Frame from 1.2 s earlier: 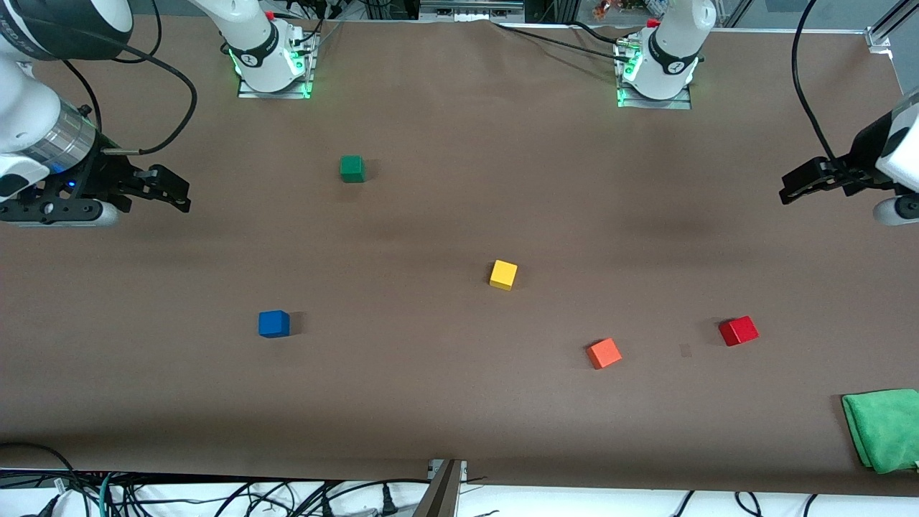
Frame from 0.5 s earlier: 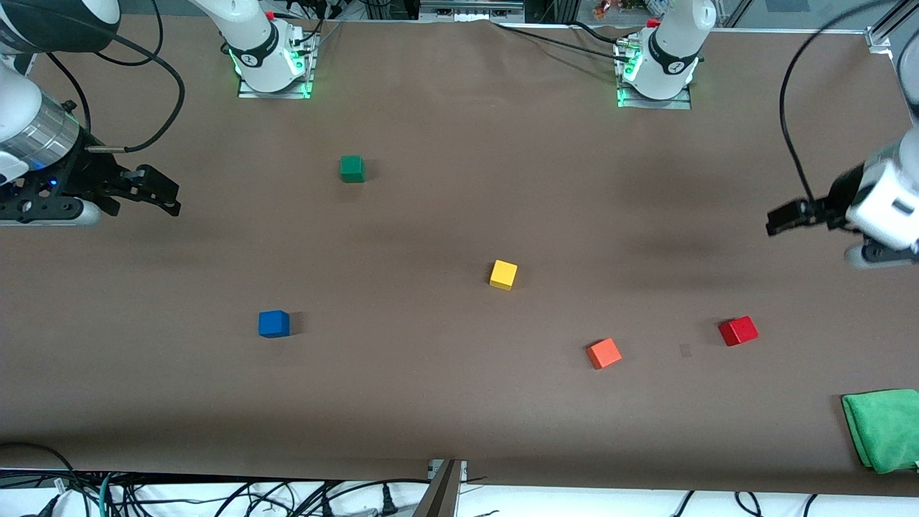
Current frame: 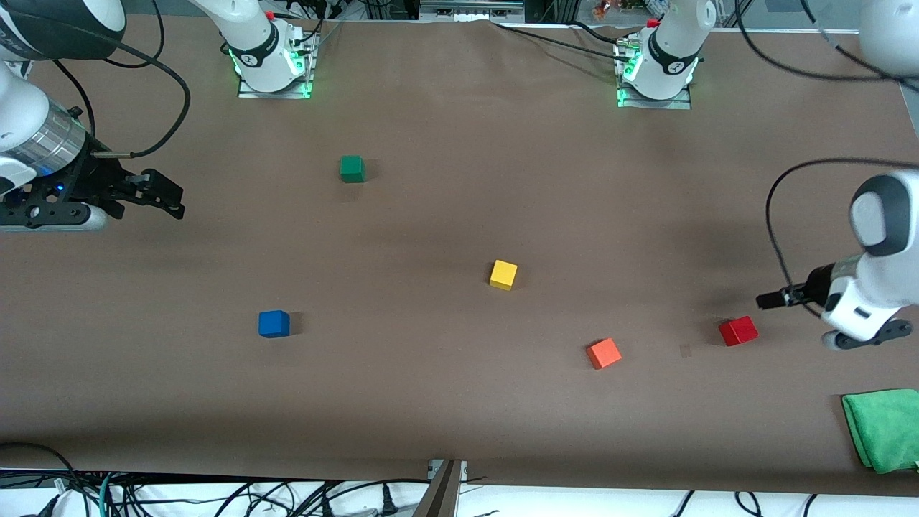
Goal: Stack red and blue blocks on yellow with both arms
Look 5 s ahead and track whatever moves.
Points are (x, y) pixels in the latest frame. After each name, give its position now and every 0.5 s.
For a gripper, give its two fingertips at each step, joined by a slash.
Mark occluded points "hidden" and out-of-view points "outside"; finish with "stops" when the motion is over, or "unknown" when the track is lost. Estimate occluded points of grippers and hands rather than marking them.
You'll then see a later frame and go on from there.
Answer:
red block: (738, 330) (738, 330) (738, 330) (739, 333) (703, 329) (655, 319) hidden hidden (503, 267) stops
robot's left gripper: (759, 303)/(801, 293) (729, 325)/(766, 316) (726, 330)/(761, 320) (728, 331)/(750, 323) (712, 329)/(734, 324) (583, 291)/(607, 296) (513, 256)/(536, 264) (498, 254)/(520, 262) (492, 257)/(514, 265) (487, 255)/(525, 269) (593, 274)/(643, 277)
robot's right gripper: (124, 214)/(179, 214) (126, 214)/(181, 214) (130, 214)/(186, 213) (133, 214)/(188, 212) (134, 214)/(189, 212) (135, 214)/(190, 212) (135, 215)/(190, 213) (173, 259)/(223, 257) (225, 314)/(267, 310) (250, 319)/(288, 318) (256, 320)/(286, 318)

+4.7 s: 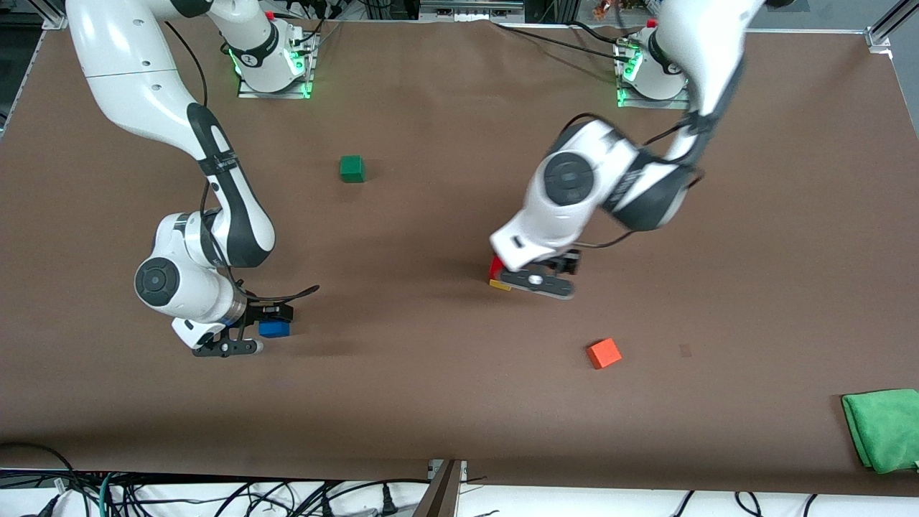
blue block: (274, 323) (275, 323) (284, 322) (379, 286) (474, 251) (498, 251) (503, 258) stops
robot's left gripper: (511, 261)/(554, 272) (665, 273)/(720, 274) (785, 215)/(847, 216) stops
robot's right gripper: (253, 320)/(287, 318) (260, 323)/(282, 321) (270, 318)/(293, 318) (410, 264)/(435, 269) (482, 236)/(505, 244) (492, 245)/(513, 253) (493, 248)/(514, 257) (489, 249)/(519, 262) (462, 253)/(500, 271) (308, 261)/(354, 279) (200, 209)/(245, 221)

